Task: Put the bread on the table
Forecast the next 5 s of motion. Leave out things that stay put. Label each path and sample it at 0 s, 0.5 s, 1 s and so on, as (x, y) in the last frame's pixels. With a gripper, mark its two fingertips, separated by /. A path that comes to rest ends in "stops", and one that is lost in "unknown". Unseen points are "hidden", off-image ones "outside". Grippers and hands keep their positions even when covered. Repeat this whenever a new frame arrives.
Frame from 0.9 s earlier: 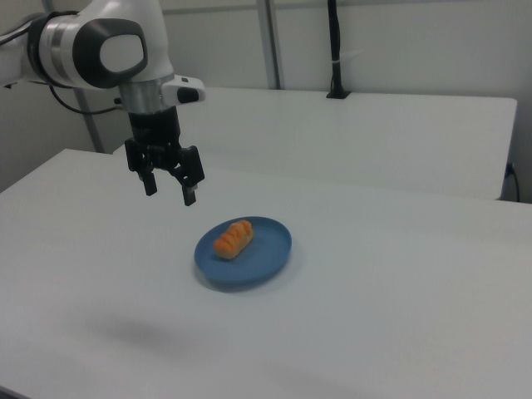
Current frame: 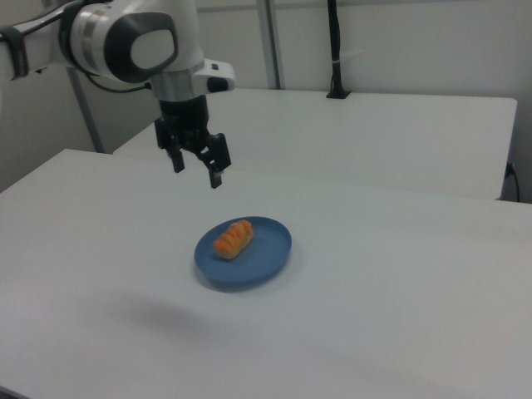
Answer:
golden bread loaf: (234, 239) (234, 239) (234, 239) (233, 238) (232, 236) (225, 229) (209, 215) (196, 221) (189, 281) (185, 319) (183, 333)
gripper: (214, 186)/(181, 172) (237, 195)/(205, 181) (245, 210)/(215, 198) (247, 227)/(219, 217) (241, 246)/(222, 240) (236, 222)/(231, 221) (220, 194)/(215, 192) (194, 227)/(188, 225) (189, 294)/(183, 292) (189, 327)/(185, 326) (199, 342)/(173, 337)

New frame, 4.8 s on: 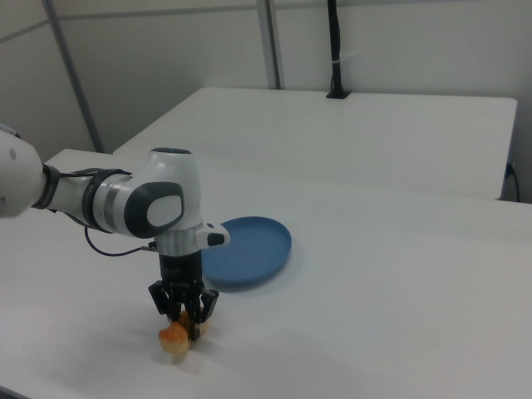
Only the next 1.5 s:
gripper: (195, 337)/(178, 333) (205, 341)/(167, 334) (221, 270)/(186, 263) (210, 193)/(177, 184)

